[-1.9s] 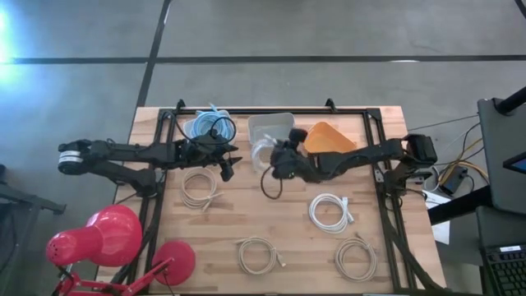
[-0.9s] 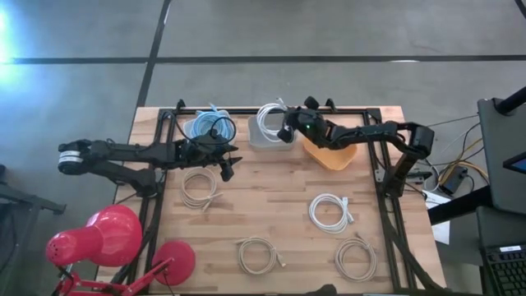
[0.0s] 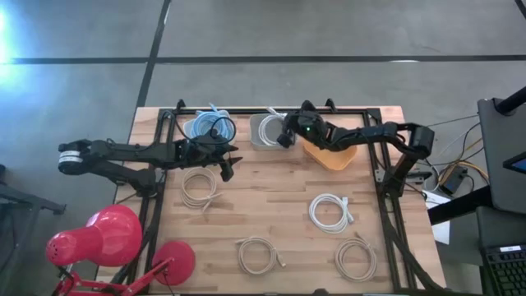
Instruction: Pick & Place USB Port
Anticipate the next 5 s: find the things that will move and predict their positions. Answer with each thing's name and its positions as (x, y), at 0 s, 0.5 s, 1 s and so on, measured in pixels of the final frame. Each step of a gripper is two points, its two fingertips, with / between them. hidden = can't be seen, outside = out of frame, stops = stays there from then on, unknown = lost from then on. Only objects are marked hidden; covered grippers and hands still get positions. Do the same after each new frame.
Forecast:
coiled white cable: (330, 213) (330, 213) (330, 213) (331, 213) (321, 211) (293, 172) (271, 126) (270, 124) (273, 128) stops
robot's right gripper: (278, 120)/(283, 114) (289, 160)/(291, 154) (310, 213)/(311, 205) (316, 224)/(319, 215) (312, 223)/(313, 221) (287, 191)/(287, 190) (266, 143)/(266, 143) (263, 139)/(264, 138) (267, 143)/(269, 137) (282, 166)/(283, 159) (315, 197)/(316, 191)

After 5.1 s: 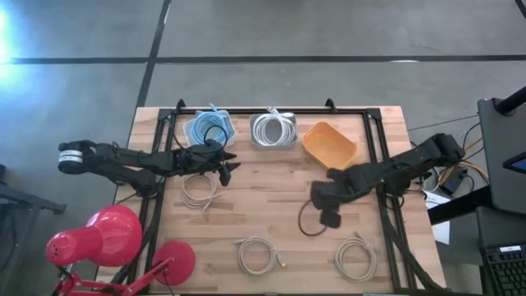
coiled beige cable: (356, 258) (356, 258) (357, 258) hidden hidden (311, 179) (322, 143) (328, 144) stops
robot's right gripper: (324, 206)/(324, 200) (356, 245)/(356, 240) (355, 244)/(356, 239) (352, 245)/(352, 242) (338, 237)/(338, 236) (321, 162)/(321, 161) (336, 128)/(337, 128) (344, 132)/(345, 131) (340, 135)/(345, 132) (330, 137)/(336, 133) (296, 168)/(298, 163)

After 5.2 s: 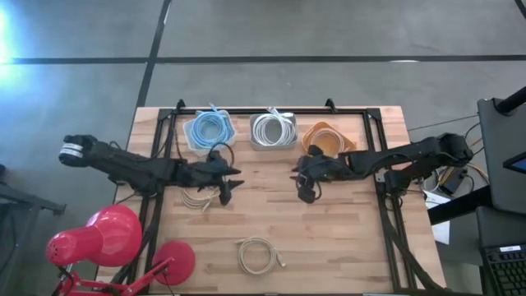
coiled beige cable: (200, 189) (200, 189) (201, 188) (224, 185) (246, 182) (259, 181) (261, 182) (261, 184) (262, 185) (270, 181) (308, 148)
robot's left gripper: (241, 170)/(244, 179) (212, 180)/(219, 186) (212, 185)/(218, 189) (248, 192)/(248, 193) (251, 195)/(251, 196) (251, 193)/(251, 193) (252, 191)/(252, 192) (253, 191)/(253, 192) (253, 188)/(253, 191) (251, 176)/(253, 182) (249, 169)/(251, 176)
robot's right gripper: (291, 177)/(292, 171) (289, 182)/(290, 177) (288, 182)/(289, 177) (283, 181)/(283, 176) (272, 189)/(271, 185) (266, 193)/(265, 186) (264, 201)/(261, 191) (264, 196)/(262, 191) (266, 192)/(266, 191) (275, 187)/(275, 187) (306, 155)/(306, 155)

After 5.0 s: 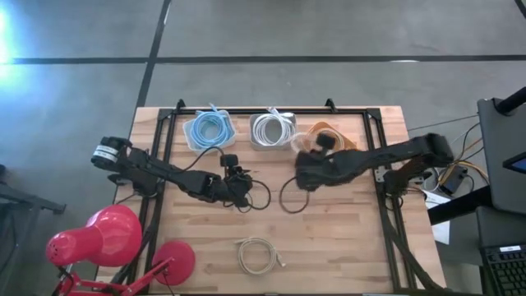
coiled beige cable: (308, 148) (325, 143) (328, 143) stops
robot's left gripper: (249, 169)/(251, 176) (248, 170)/(250, 176) (248, 170)/(250, 176) (249, 170)/(251, 177) (249, 170)/(251, 177) (249, 170)/(251, 177) (249, 170)/(251, 177) (249, 170)/(251, 177) (256, 195)/(256, 202) (264, 228)/(262, 235) (261, 240)/(259, 247)
robot's right gripper: (306, 155)/(306, 155) (329, 145)/(329, 145) (328, 148)/(328, 148) (324, 150)/(328, 145) (318, 152)/(323, 145) (319, 156)/(323, 148) (322, 158)/(326, 150) (319, 163)/(324, 153) (303, 169)/(307, 159) (298, 177)/(301, 166) (294, 178)/(298, 168)

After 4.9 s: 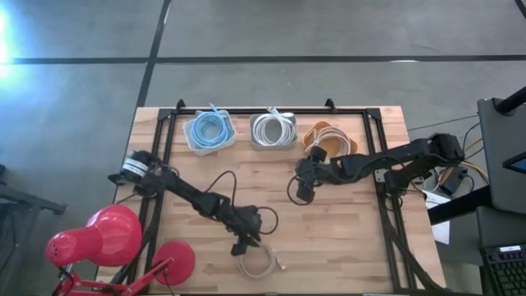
coiled beige cable: (258, 258) (260, 255) (265, 241) (269, 231) (267, 223) (272, 206) (276, 203) (276, 202) (276, 201) (279, 195) (293, 178)
robot's left gripper: (261, 240)/(259, 247) (262, 233)/(261, 240) (266, 221)/(265, 230) (268, 207)/(267, 219) (263, 209)/(262, 218) (265, 188)/(265, 189) (269, 186)/(269, 188) (270, 188)/(271, 190) (269, 187)/(270, 189) (269, 185)/(270, 191) (272, 172)/(276, 180)
robot's right gripper: (295, 178)/(298, 167) (292, 183)/(295, 172) (292, 183)/(295, 172) (292, 183)/(295, 172) (287, 186)/(290, 176) (275, 203)/(276, 192) (268, 194)/(270, 183) (272, 189)/(275, 179) (274, 189)/(274, 184) (275, 186)/(275, 185) (298, 163)/(298, 162)

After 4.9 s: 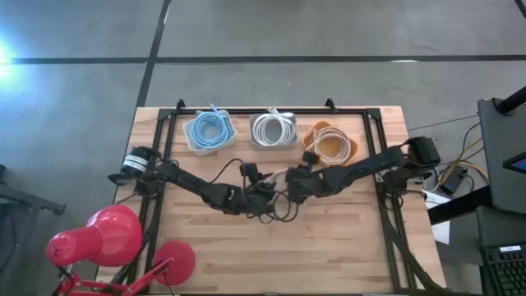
coiled beige cable: (287, 184) (317, 152) (333, 148) stops
robot's left gripper: (271, 173)/(275, 181) (271, 171)/(275, 179) (271, 170)/(275, 178) (271, 170)/(275, 178) (271, 171)/(274, 179) (237, 154)/(242, 161) (215, 159)/(219, 165) (210, 161)/(213, 168) (204, 156)/(206, 164) (203, 159)/(205, 167) (206, 166)/(207, 174)
robot's right gripper: (291, 172)/(291, 171) (327, 140)/(328, 139) (348, 137)/(350, 136) (346, 137)/(350, 134) (337, 138)/(343, 132) (316, 154)/(321, 146) (321, 181)/(320, 172) (332, 190)/(329, 180) (344, 186)/(341, 177) (340, 191)/(337, 182) (338, 194)/(335, 185)

